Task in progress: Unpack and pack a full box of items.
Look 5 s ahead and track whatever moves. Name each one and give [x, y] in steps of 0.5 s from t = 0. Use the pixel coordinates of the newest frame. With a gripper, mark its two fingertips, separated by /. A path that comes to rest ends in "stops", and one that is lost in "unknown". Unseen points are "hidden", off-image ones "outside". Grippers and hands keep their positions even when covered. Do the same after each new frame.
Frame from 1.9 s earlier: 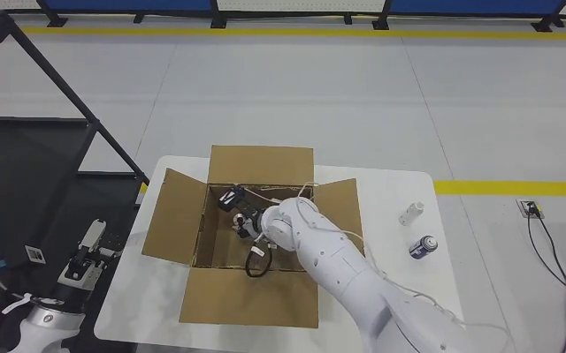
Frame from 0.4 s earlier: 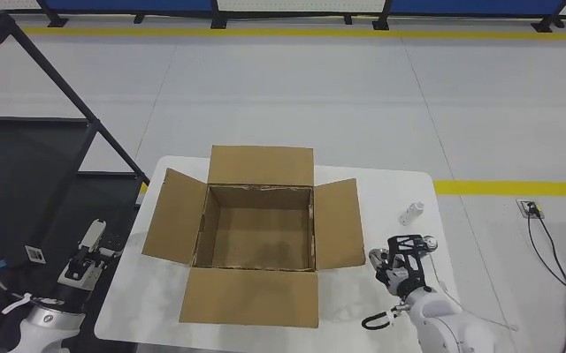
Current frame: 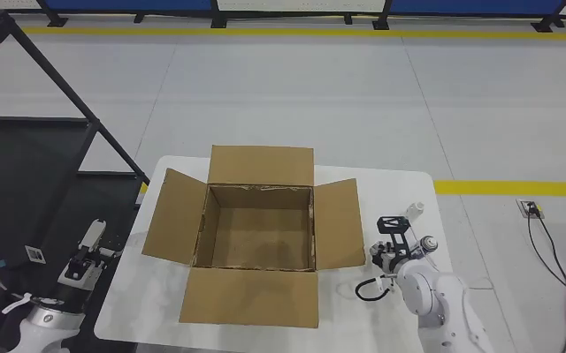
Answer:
small metal cylinder: [378, 252] [380, 253] [380, 254] [380, 254] [380, 254] [382, 252] [378, 226] [287, 223] [254, 232] [244, 238] [244, 234]
robot's left gripper: [115, 236]/[99, 222] [115, 236]/[99, 222] [115, 236]/[99, 222] [115, 236]/[99, 222] [115, 236]/[99, 222] [115, 236]/[99, 222] [115, 236]/[99, 222] [97, 244]/[76, 229] [87, 251]/[62, 235] stops
robot's right gripper: [374, 249]/[382, 249] [368, 252]/[392, 251] [368, 250]/[418, 252] [369, 253]/[422, 252] [363, 258]/[407, 249] [376, 250]/[385, 249] [381, 220]/[391, 218] [275, 219]/[284, 212] [239, 229]/[246, 223] [244, 237]/[254, 229] [228, 242]/[257, 219]

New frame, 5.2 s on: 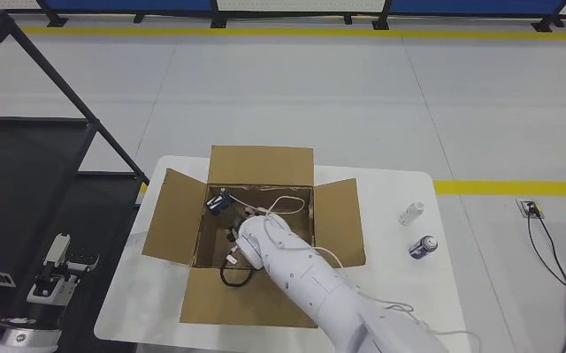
small metal cylinder: [244, 232] [260, 251] [260, 252] [260, 252] [260, 252] hidden hidden hidden hidden hidden hidden
dark blue spray can: [423, 247] [423, 247] [423, 247] [423, 247] [411, 245] [352, 235] [292, 226] [245, 219] [247, 224] hidden hidden
robot's right gripper: [224, 234]/[253, 212] [213, 225]/[245, 197] [331, 226]/[388, 203] [409, 233]/[461, 235] [405, 241]/[445, 243] [417, 216]/[432, 217] [321, 198]/[338, 191] [239, 221]/[251, 211] [236, 222]/[248, 214] [224, 228]/[254, 205] [224, 209]/[270, 181]

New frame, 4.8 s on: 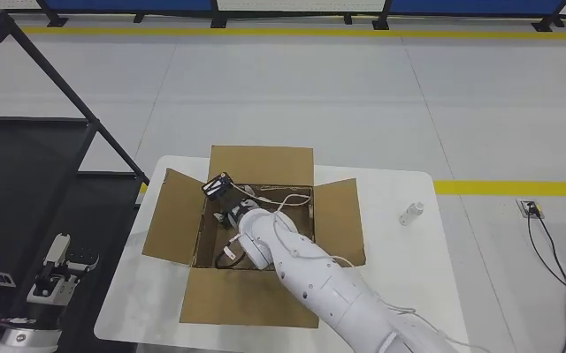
white bottle: [411, 214] [411, 214] [411, 214] [411, 214] [398, 207] [357, 194] [290, 198] [266, 223] [272, 220] [275, 219] hidden
robot's right gripper: [214, 218]/[253, 190] [308, 202]/[363, 183] [396, 188]/[449, 196] [393, 201]/[438, 206] [408, 202]/[417, 203] [344, 193]/[354, 189] [279, 203]/[290, 197] [242, 232]/[251, 224] [262, 217]/[270, 211] [268, 218]/[277, 213] [253, 230]/[288, 206]

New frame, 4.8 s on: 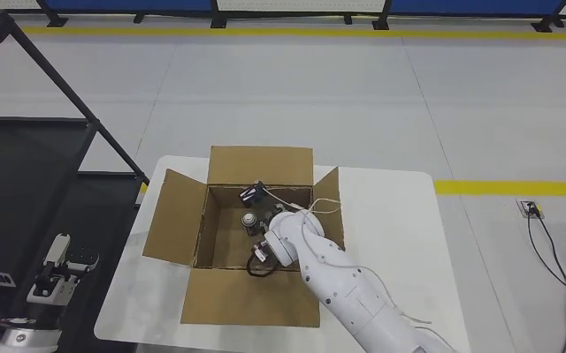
robot's left gripper: [87, 251]/[62, 235] [87, 251]/[62, 235] [116, 242]/[112, 227] [156, 236]/[171, 227] [186, 236]/[206, 232] [196, 238]/[220, 236] [220, 244]/[247, 242] [221, 242]/[247, 238] [179, 238]/[189, 235] [166, 299]/[174, 298] [196, 312]/[203, 323]
robot's right gripper: [261, 225]/[283, 210] [244, 228]/[288, 200] [284, 229]/[334, 200] [322, 228]/[356, 207] [294, 234]/[316, 211] [285, 230]/[298, 216] [276, 224]/[288, 218] [268, 230]/[286, 216] [276, 204]/[293, 198] [293, 163]/[310, 168] [295, 154]/[319, 167]

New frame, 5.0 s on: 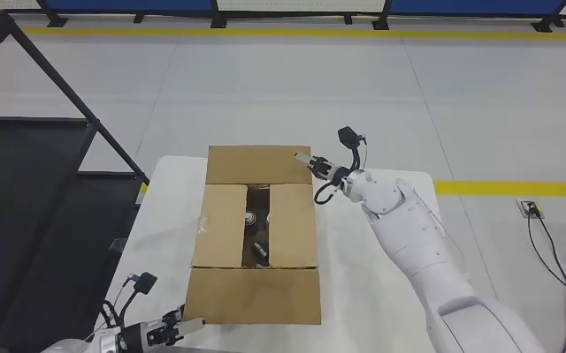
robot's left gripper: [196, 312]/[203, 323] [196, 292]/[193, 295] [187, 262]/[184, 255] [194, 251]/[203, 241] [199, 243]/[214, 230] [204, 236]/[223, 221] [206, 232]/[226, 217] [136, 229]/[127, 208] [160, 258]/[146, 228] [171, 259]/[153, 226] [161, 234]/[127, 207]
robot's right gripper: [295, 154]/[319, 167] [288, 166]/[307, 177] [293, 161]/[304, 170] [277, 164]/[291, 171] [275, 165]/[290, 191] [281, 181]/[292, 206] [278, 197]/[291, 220] [277, 203]/[291, 222] stops

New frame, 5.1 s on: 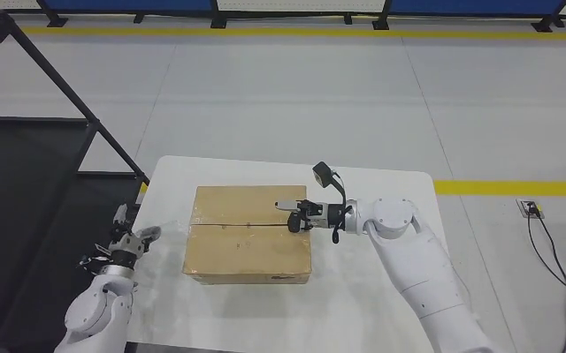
clear tape strip: [157, 232] [149, 223] [140, 214] [151, 206] [175, 200] [194, 201] [209, 201] [224, 203] [234, 210] [242, 217] [244, 218]
robot's left gripper: [156, 230]/[121, 204] [129, 215]/[92, 191] [104, 207]/[62, 184] [119, 187]/[89, 163] [165, 180]/[157, 159] [203, 182]/[213, 164] [234, 188]/[262, 176] [255, 194]/[290, 185] [272, 199]/[310, 194] [283, 201]/[324, 198] [293, 202]/[335, 199]
robot's right gripper: [277, 203]/[291, 222] [277, 203]/[291, 222] [277, 203]/[291, 222] [277, 204]/[290, 223] [290, 203]/[297, 220] [306, 205]/[308, 221] [324, 211]/[320, 228] [333, 213]/[327, 230] [342, 214]/[333, 232] [349, 215]/[338, 233] [367, 220]/[351, 235]

